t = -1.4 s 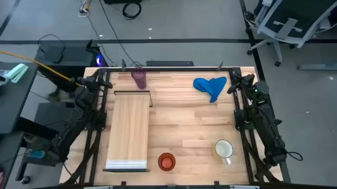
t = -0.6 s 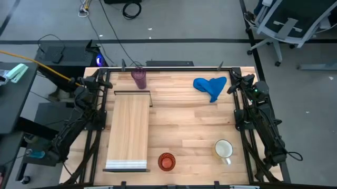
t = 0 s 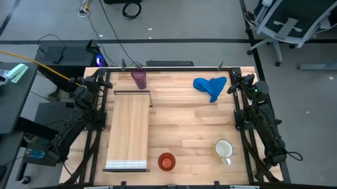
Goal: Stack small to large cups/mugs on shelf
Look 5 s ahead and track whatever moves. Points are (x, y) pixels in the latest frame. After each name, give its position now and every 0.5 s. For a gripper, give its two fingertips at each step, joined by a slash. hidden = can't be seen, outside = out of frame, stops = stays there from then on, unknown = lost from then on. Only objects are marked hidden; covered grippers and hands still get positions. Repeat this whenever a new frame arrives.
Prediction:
robot's left gripper: (99, 70)/(102, 70) (99, 70)/(102, 70) (99, 70)/(102, 70) (99, 70)/(102, 70) (99, 70)/(102, 70) (99, 70)/(102, 70) (99, 70)/(102, 70) (99, 70)/(102, 70) (100, 70)/(101, 69) (98, 65)/(99, 65) (94, 48)/(95, 49)

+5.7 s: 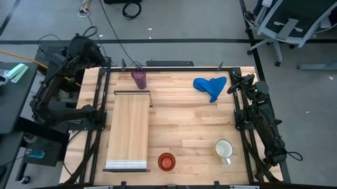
purple plastic cup: (139, 78) (139, 78) (139, 78) (139, 78) (139, 78) (139, 78) (137, 78) (150, 67) (160, 87) (163, 96) (164, 103)
robot's left gripper: (100, 58)/(103, 59) (121, 66)/(123, 67) (127, 66)/(130, 68) (131, 67)/(135, 70) (133, 69)/(137, 72) (132, 72)/(133, 73) (133, 72)/(133, 72) (145, 62)/(145, 62) (156, 79)/(156, 79) (160, 94)/(160, 94) (162, 101)/(162, 101)

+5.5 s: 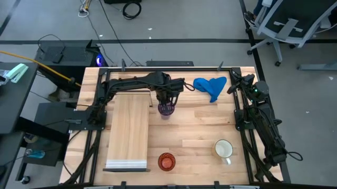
robot's left gripper: (165, 101)/(165, 101) (165, 103)/(165, 103) (165, 103)/(165, 103) (165, 102)/(165, 104) (164, 101)/(165, 105) (166, 93)/(167, 98) (158, 79)/(160, 84) (149, 72)/(152, 77) (134, 58)/(138, 63) (126, 58)/(129, 61) (127, 60)/(129, 63)
robot's right gripper: (230, 73)/(230, 73) (230, 73)/(230, 73) (230, 73)/(230, 73) (230, 73)/(230, 73) (230, 73)/(230, 73) (230, 73)/(230, 73) (230, 74)/(230, 73) (230, 73)/(230, 73) (228, 74)/(228, 74) (230, 78)/(230, 77) (248, 92)/(248, 91)

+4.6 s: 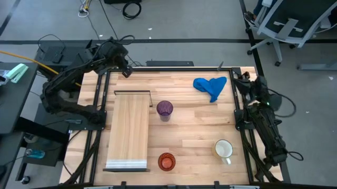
robot's right gripper: (234, 79)/(234, 79) (249, 88)/(248, 87) (247, 82)/(246, 82) (232, 54)/(232, 53) (184, 60)/(184, 59) (195, 110)/(195, 110) (227, 125)/(227, 125) (236, 144)/(236, 144) (233, 143)/(236, 141) (230, 145)/(233, 143) (229, 145)/(232, 143)

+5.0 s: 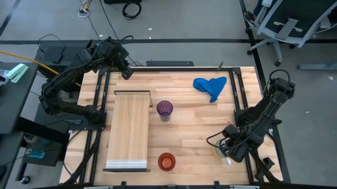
white and yellow mug: (223, 150) (223, 150) (219, 149) (204, 130) (189, 123) (183, 127) (177, 130) (172, 133) (171, 133) stops
robot's right gripper: (229, 145)/(232, 143) (227, 145)/(229, 144) (223, 144)/(224, 143) (208, 123)/(208, 123) (189, 117)/(190, 117) (174, 122)/(174, 121) (170, 124)/(170, 123) (170, 128)/(170, 127) (168, 128)/(168, 127) stops

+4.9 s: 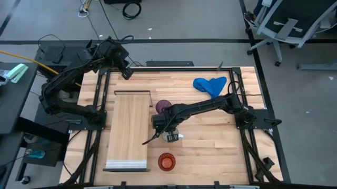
robot's left gripper: (128, 63)/(129, 63) (128, 63)/(129, 63) (128, 62)/(129, 63) (128, 63)/(129, 64) (137, 74)/(137, 74) (149, 105)/(149, 105) (152, 130)/(151, 131) (160, 146)/(158, 150) (160, 149)/(160, 153) (162, 149)/(163, 153) (163, 152)/(163, 156)
robot's right gripper: (167, 128)/(167, 127) (167, 129)/(166, 127) (167, 128)/(166, 125) (173, 120)/(174, 117) (195, 120)/(196, 117) (214, 127)/(216, 124) (216, 122)/(219, 121) (214, 125)/(216, 123) (211, 128)/(213, 127) stops

